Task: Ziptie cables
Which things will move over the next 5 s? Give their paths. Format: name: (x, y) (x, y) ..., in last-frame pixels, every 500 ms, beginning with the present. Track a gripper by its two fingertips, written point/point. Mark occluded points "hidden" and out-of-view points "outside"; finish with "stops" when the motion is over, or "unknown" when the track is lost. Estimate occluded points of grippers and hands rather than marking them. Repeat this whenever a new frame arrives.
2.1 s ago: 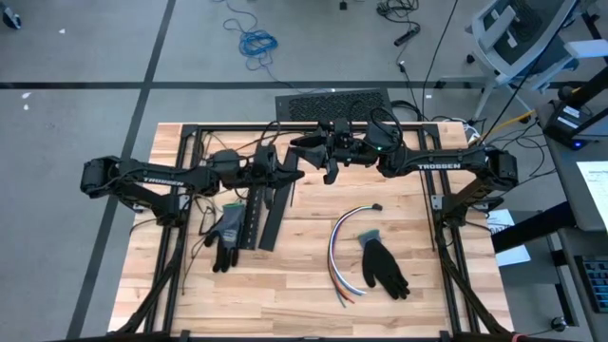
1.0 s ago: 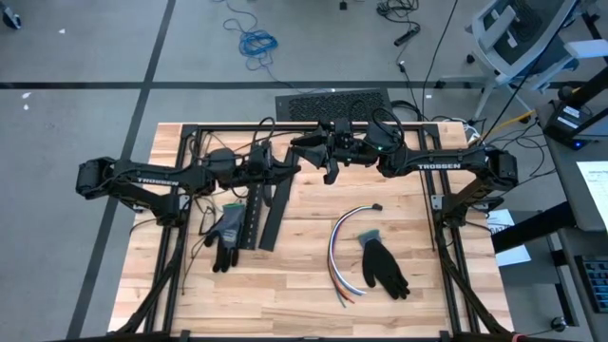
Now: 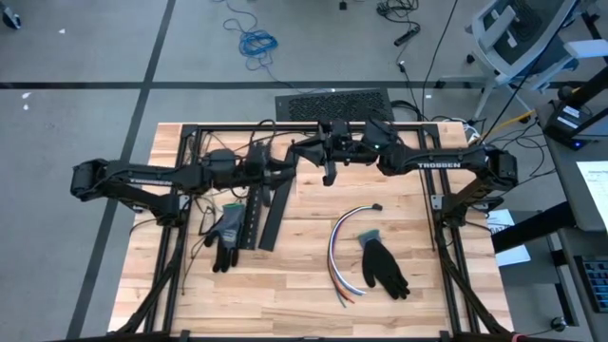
black zip tie: (294, 172) (297, 165) (300, 158) (285, 182) (280, 188) stops
robot's left gripper: (294, 166)/(296, 174) (263, 159)/(266, 170) (262, 168)/(263, 180) (278, 185)/(275, 192) (280, 207)/(277, 212) (284, 205)/(281, 211) (280, 204)/(277, 209) (282, 209)/(279, 214) (285, 210)/(282, 215) (293, 215)/(290, 221) (291, 217)/(288, 223)
robot's right gripper: (291, 145)/(291, 145) (299, 139)/(299, 139) (308, 111)/(308, 111) (283, 140)/(283, 140) (279, 145)/(279, 145) (277, 148)/(277, 148) (280, 144)/(280, 144) (279, 148)/(279, 148) (279, 150)/(279, 150) (279, 147)/(279, 147) (280, 143)/(280, 143)

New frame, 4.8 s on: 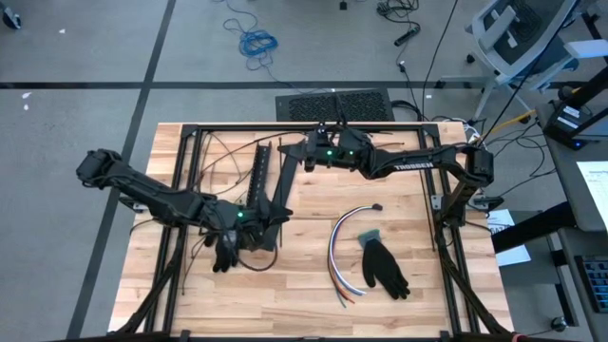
black zip tie: (281, 192) (281, 188) (282, 186) (284, 178) (287, 180) stops
robot's left gripper: (293, 214)/(290, 219) (291, 218)/(288, 224) (290, 221)/(290, 221) (291, 194)/(291, 194) (294, 191)/(294, 191) (294, 180)/(294, 180) (297, 181)/(297, 181) (296, 188)/(296, 188) (295, 184)/(295, 184) stops
robot's right gripper: (279, 146)/(279, 146) (280, 141)/(280, 141) (280, 144)/(280, 144) (280, 152)/(280, 152) (281, 155)/(281, 155) (284, 153)/(284, 153) (282, 153)/(282, 153) (283, 160)/(283, 160) stops

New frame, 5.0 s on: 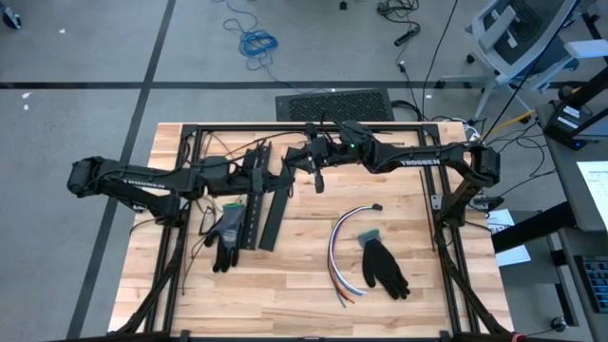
robot's left gripper: (295, 180)/(295, 180) (295, 177)/(295, 177) (294, 172)/(294, 172) (294, 170)/(294, 170) (294, 175)/(294, 175) (293, 174)/(294, 173) (294, 174)/(294, 173) (290, 179)/(291, 179) (270, 167)/(273, 168) (279, 158)/(280, 159) (283, 158)/(283, 158)

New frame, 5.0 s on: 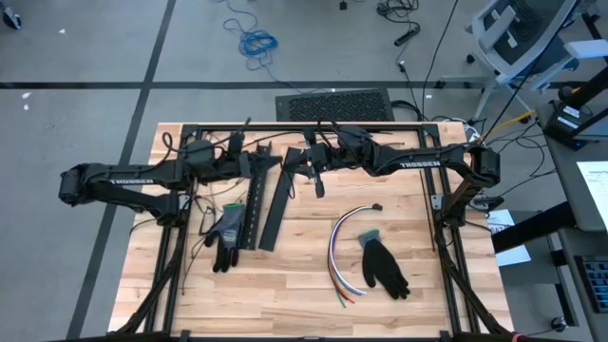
black zip tie: (288, 178) (288, 177) (288, 177) (288, 177) (288, 177) (286, 175) (283, 171) (280, 167) (282, 166) (297, 169) (310, 172)
robot's left gripper: (283, 158)/(283, 158) (283, 159)/(283, 159) (287, 161)/(286, 161) (286, 158)/(285, 158) (286, 159)/(286, 159) (283, 152)/(283, 152) (280, 141)/(280, 141) (273, 124)/(273, 124) (271, 121)/(271, 121) (267, 129)/(267, 130) (257, 130)/(255, 132)
robot's right gripper: (282, 167)/(282, 167) (283, 165)/(283, 165) (283, 165)/(283, 165) (283, 165)/(283, 165) (283, 165)/(283, 165) (283, 167)/(283, 167) (283, 180)/(283, 180) (283, 184)/(283, 184) (283, 184)/(283, 184) (285, 185)/(285, 185) (322, 181)/(322, 181)

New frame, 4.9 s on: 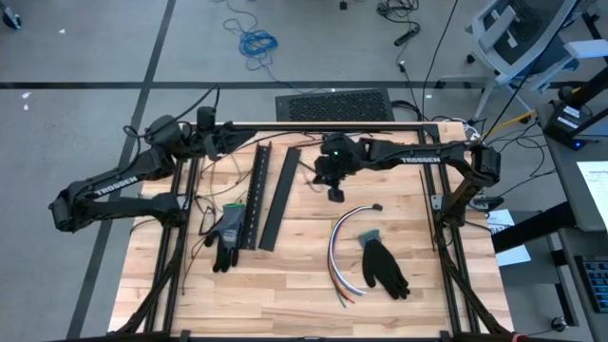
black zip tie: (309, 171) (313, 177) (311, 183) stops
multicolored cable bundle: (337, 250) (337, 250) (337, 250) (337, 250) (337, 250) (337, 250) (337, 250) (336, 252) (327, 259) (313, 258) (303, 254)
robot's left gripper: (257, 130)/(255, 132) (258, 131)/(257, 133) (273, 161)/(275, 165) (306, 200)/(308, 205) (336, 209)/(340, 214) (348, 209)/(352, 215) (344, 209)/(349, 214) (346, 221)/(347, 222) (339, 225)/(339, 226) (307, 225)/(308, 226) (298, 221)/(299, 222)
robot's right gripper: (315, 182)/(315, 182) (326, 181)/(326, 178) (354, 168)/(355, 155) (392, 168)/(397, 155) (394, 184)/(400, 173) (392, 175)/(397, 163) (393, 173)/(398, 161) (393, 172)/(398, 160) (386, 165)/(392, 153) (386, 163)/(393, 151) (382, 158)/(389, 146)

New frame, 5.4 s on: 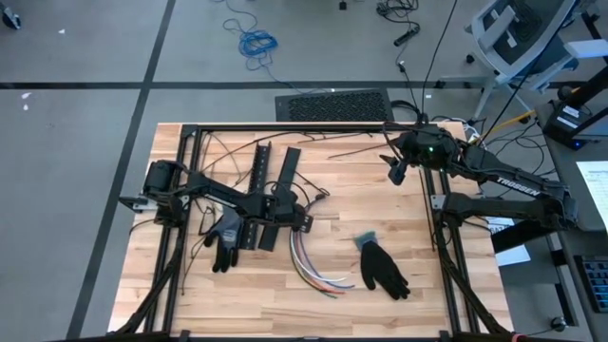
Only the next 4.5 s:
multicolored cable bundle: (304, 250) (309, 244) (308, 239) (306, 240) (307, 239) (310, 240) (306, 239) (295, 236) stops
robot's left gripper: (299, 215)/(300, 216) (304, 211)/(305, 211) (305, 202)/(305, 202) (301, 209)/(302, 209) (305, 205)/(305, 205) (308, 213)/(308, 213) (306, 210)/(306, 210) (297, 205)/(298, 205) (295, 209)/(295, 209) (294, 208)/(294, 208)
robot's right gripper: (380, 155)/(387, 143) (379, 154)/(387, 142) (379, 153)/(386, 142) (378, 152)/(386, 140) (378, 152)/(385, 141) (378, 152)/(385, 141) (367, 170)/(373, 161) (343, 175)/(347, 171) (331, 181)/(336, 176) (334, 185)/(338, 179)

